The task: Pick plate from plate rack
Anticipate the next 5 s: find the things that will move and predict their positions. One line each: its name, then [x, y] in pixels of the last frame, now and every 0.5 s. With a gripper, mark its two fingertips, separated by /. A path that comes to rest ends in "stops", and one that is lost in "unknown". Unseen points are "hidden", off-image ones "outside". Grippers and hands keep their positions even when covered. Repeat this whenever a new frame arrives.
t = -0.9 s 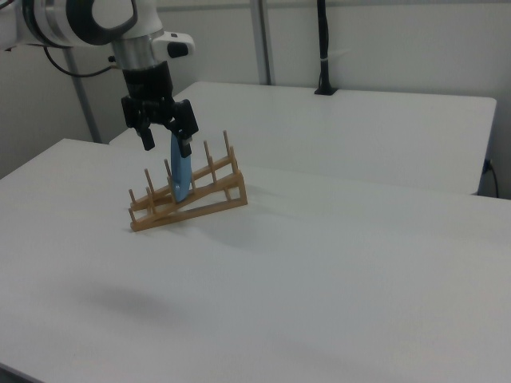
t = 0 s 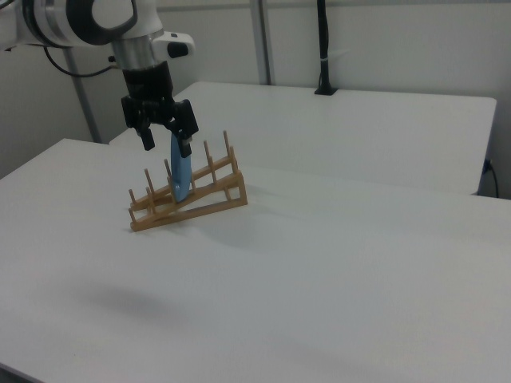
blue plate: [181, 163] [181, 163] [181, 163] [181, 163] [181, 163] [181, 162] [179, 157] [176, 151] [181, 147] [190, 144] [194, 152]
gripper: [184, 155]/[151, 149] [184, 155]/[151, 149] [184, 157]/[151, 151] [185, 143]/[152, 140] [184, 131]/[156, 131] [184, 138]/[170, 140] [186, 142]/[176, 144] [186, 140]/[184, 141] [194, 120]/[192, 120] [209, 107]/[206, 107] [223, 134]/[220, 134]

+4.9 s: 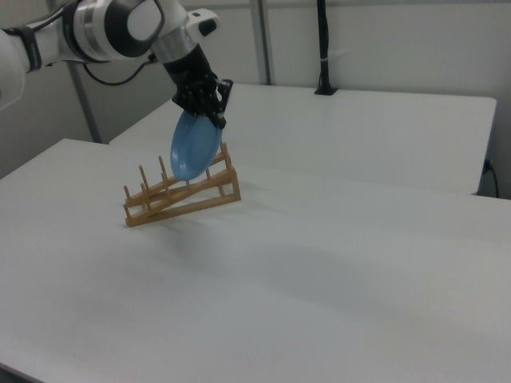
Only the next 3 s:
blue plate: [196, 141] [183, 194] [169, 244] [160, 281] [159, 290] stops
gripper: [221, 126]/[218, 126] [219, 177]/[216, 178] [208, 230]/[204, 230] [203, 273]/[200, 273] [218, 273]/[191, 273] [231, 213]/[190, 216] [199, 165]/[163, 165]

